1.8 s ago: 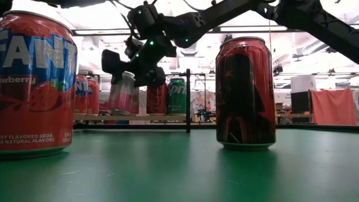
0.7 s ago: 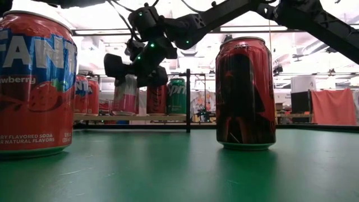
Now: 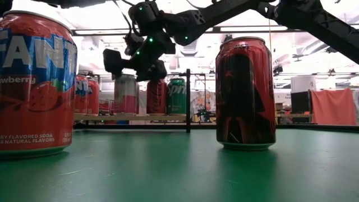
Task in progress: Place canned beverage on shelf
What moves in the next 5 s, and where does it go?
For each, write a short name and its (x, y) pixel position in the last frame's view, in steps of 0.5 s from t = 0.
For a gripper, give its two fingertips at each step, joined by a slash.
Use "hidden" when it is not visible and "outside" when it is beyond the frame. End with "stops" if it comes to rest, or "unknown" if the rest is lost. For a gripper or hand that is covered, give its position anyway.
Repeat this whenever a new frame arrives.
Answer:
robot's left gripper: (95, 0)/(105, 1) (95, 0)/(105, 1) (95, 0)/(105, 1) (95, 0)/(105, 1) (95, 0)/(105, 1) (95, 1)/(105, 2) (95, 0)/(105, 2) (95, 0)/(105, 2) (95, 0)/(105, 2) outside outside
robot's right gripper: (113, 78)/(135, 81) (115, 62)/(135, 65) (131, 70)/(136, 72) (132, 82)/(132, 82) (130, 81)/(130, 81) (130, 77)/(130, 77) (130, 64)/(130, 64) (126, 66)/(126, 66) (127, 63)/(128, 63) (142, 27)/(142, 27) outside

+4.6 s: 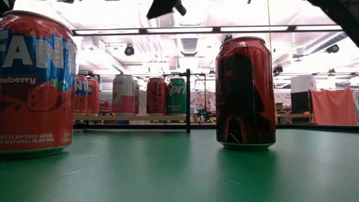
robot's left gripper: outside outside outside outside outside (114, 33)/(105, 23) (63, 47)/(44, 33) (51, 43)/(25, 23) (41, 48)/(12, 31) (27, 72)/outside (25, 86)/outside
robot's right gripper: (147, 19)/(147, 19) outside outside (184, 2)/(184, 2) (190, 4)/(190, 5) (192, 9)/(192, 9) (192, 9)/(192, 9) (190, 3)/(190, 3) stops

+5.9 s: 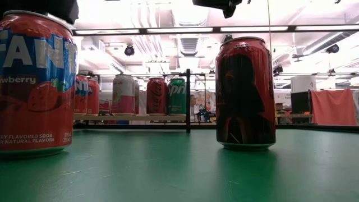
green Sprite can: hidden hidden (123, 49) (136, 55) (152, 62) (164, 73) (168, 83) (171, 87) (172, 89) stops
robot's left gripper: (27, 71)/(6, 65) (72, 44)/(59, 33) (117, 44)/(104, 37) (148, 42)/(139, 37) (159, 51)/(155, 48) (162, 66)/(158, 65) (167, 76)/(164, 76) (170, 77)/(167, 77) (169, 79)/(168, 79) (171, 81)/(170, 82) (171, 81)/(171, 82)
robot's right gripper: (191, 2)/(191, 2) (199, 6)/(199, 6) (205, 19)/(205, 19) (208, 26)/(208, 26) (211, 31)/(211, 31) (215, 35)/(215, 35) (217, 35)/(217, 35) (217, 36)/(217, 36) (217, 37)/(217, 37) stops

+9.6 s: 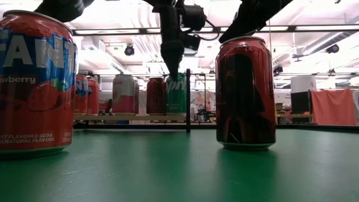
robot's left gripper: (174, 80)/(173, 80) (170, 58)/(171, 56) (172, 29)/(175, 20) (162, 23)/(164, 10) (151, 26)/(152, 9) (150, 49)/(154, 39) (164, 74)/(164, 74) (167, 81)/(168, 81) (166, 82)/(166, 82) stops
robot's right gripper: (220, 41)/(220, 41) (219, 40)/(219, 40) (211, 30)/(211, 30) (204, 17)/(204, 18) (194, 10)/(194, 10) (191, 34)/(191, 34) (202, 57)/(202, 57) (199, 81)/(199, 81) (190, 90)/(190, 90) stops

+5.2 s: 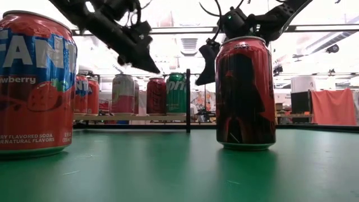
red strawberry Fanta can: (34, 85) (34, 85) (34, 85) (34, 85) (34, 85) (34, 85) (34, 85) (34, 85) (30, 83) (23, 80) (18, 56)
robot's left gripper: (159, 72)/(159, 72) (145, 23)/(145, 23) outside outside outside (82, 20)/outside (72, 28)/outside (71, 45)/(10, 6) (73, 61)/(17, 38) (67, 73)/(15, 52) (58, 50)/(2, 26)
robot's right gripper: (195, 85)/(195, 85) (198, 52)/(198, 52) (196, 36)/(196, 37) (196, 37)/(196, 37) (196, 37)/(196, 37) (199, 43)/(199, 43) (201, 47)/(201, 47) (201, 43)/(201, 43) (202, 39)/(202, 39) stops

